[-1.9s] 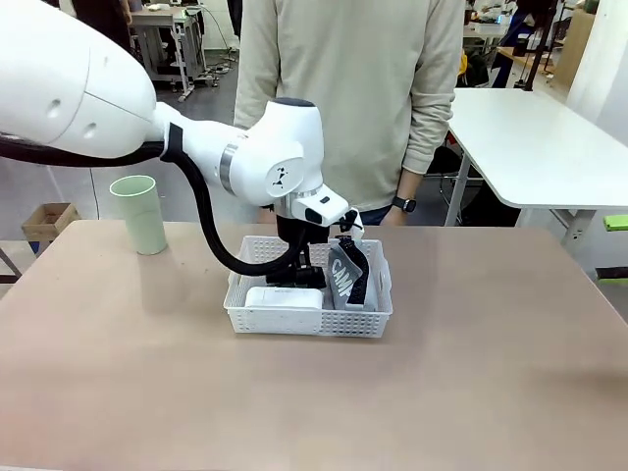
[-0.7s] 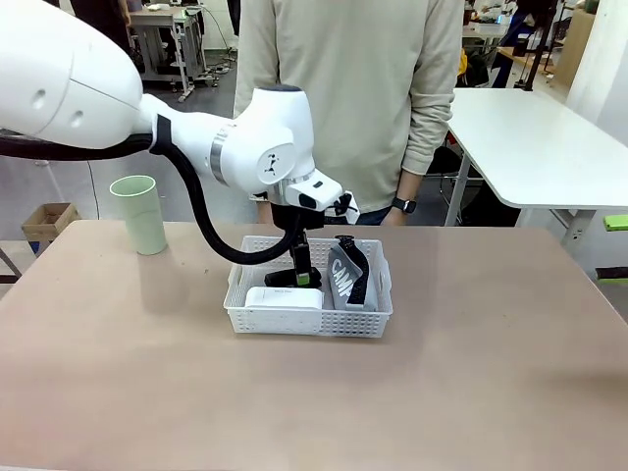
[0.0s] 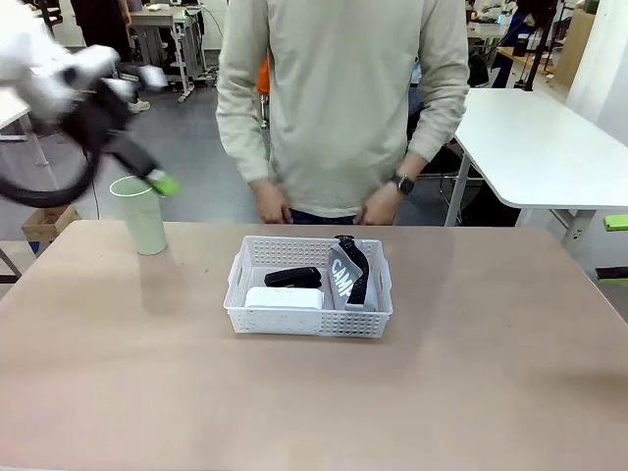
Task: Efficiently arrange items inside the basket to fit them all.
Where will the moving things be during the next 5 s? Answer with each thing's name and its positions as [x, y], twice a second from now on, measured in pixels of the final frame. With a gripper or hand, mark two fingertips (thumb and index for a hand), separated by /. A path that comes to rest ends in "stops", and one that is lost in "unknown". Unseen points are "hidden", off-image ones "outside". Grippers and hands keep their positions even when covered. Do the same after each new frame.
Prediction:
black stapler: [293, 278] [293, 279] [290, 284] [288, 290] stops
hand on the left: [291, 222]/[283, 232] [282, 259]/[284, 273] [275, 271]/[274, 286] [276, 265]/[272, 283] [267, 255]/[263, 272] [255, 244]/[250, 259] [246, 235]/[241, 248] [251, 234]/[245, 247] [255, 232]/[249, 246] [280, 230]/[275, 244] [280, 230]/[274, 243]
hand on the right: [356, 222]/[362, 233] [305, 254]/[302, 267] [296, 270]/[293, 285] [299, 268]/[300, 284] [319, 256]/[321, 272] [342, 242]/[346, 256] [361, 232]/[366, 244] [359, 231]/[364, 245] [357, 231]/[362, 245] [374, 230]/[379, 245] [378, 230]/[384, 244]
robot's left gripper: [181, 196]/[174, 192] [20, 173]/[15, 207] [4, 168]/[3, 208] [6, 169]/[4, 207] [7, 169]/[6, 206] outside/[11, 176] outside/[2, 157] [34, 217]/[34, 187] [65, 240]/[61, 212] [83, 237]/[78, 209] [130, 238]/[121, 212]

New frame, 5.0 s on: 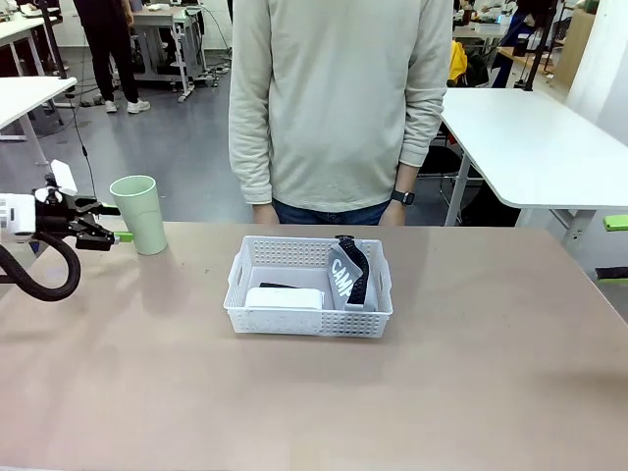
light green cup: [140, 215] [140, 215] [143, 214] [146, 212] [149, 213] [151, 213] [153, 212] [148, 208] [61, 221] [74, 215] [115, 203]
robot's left gripper: [130, 238]/[121, 212] [122, 243]/[111, 218] [137, 240]/[128, 218] [151, 237]/[145, 217] [158, 236]/[154, 216] [162, 223]/[157, 205] [169, 212]/[168, 208] [163, 209]/[162, 201] [64, 229]/[84, 210] [34, 247]/[67, 215] [73, 226]/[110, 193]

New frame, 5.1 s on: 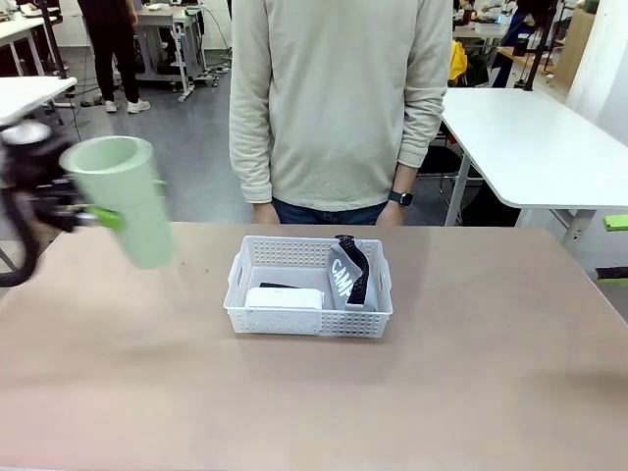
light green cup: [124, 200] [241, 246] [248, 244] [271, 235] [291, 237] [286, 250] [287, 254] [289, 256] [288, 259] stops
robot's left gripper: [111, 224]/[150, 191] [228, 280]/[262, 256] [234, 273]/[268, 248] [280, 240]/[296, 229] [295, 259]/[303, 245] [291, 269]/[296, 253] [292, 273]/[295, 255] [295, 276]/[297, 259] [292, 279]/[295, 262] [293, 278]/[295, 260] [296, 275]/[298, 256]

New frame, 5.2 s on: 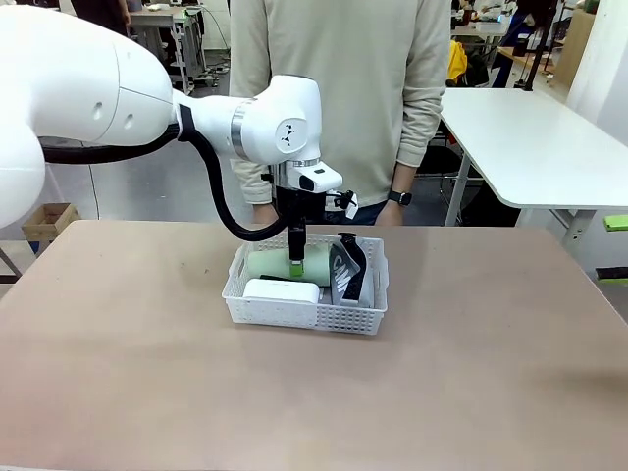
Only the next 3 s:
robot's left gripper: [297, 274]/[299, 255] [295, 258]/[299, 242] [250, 165]/[254, 165] [93, 150]/[111, 174] [51, 184]/[72, 218] [52, 175]/[74, 208] [52, 175]/[74, 208]

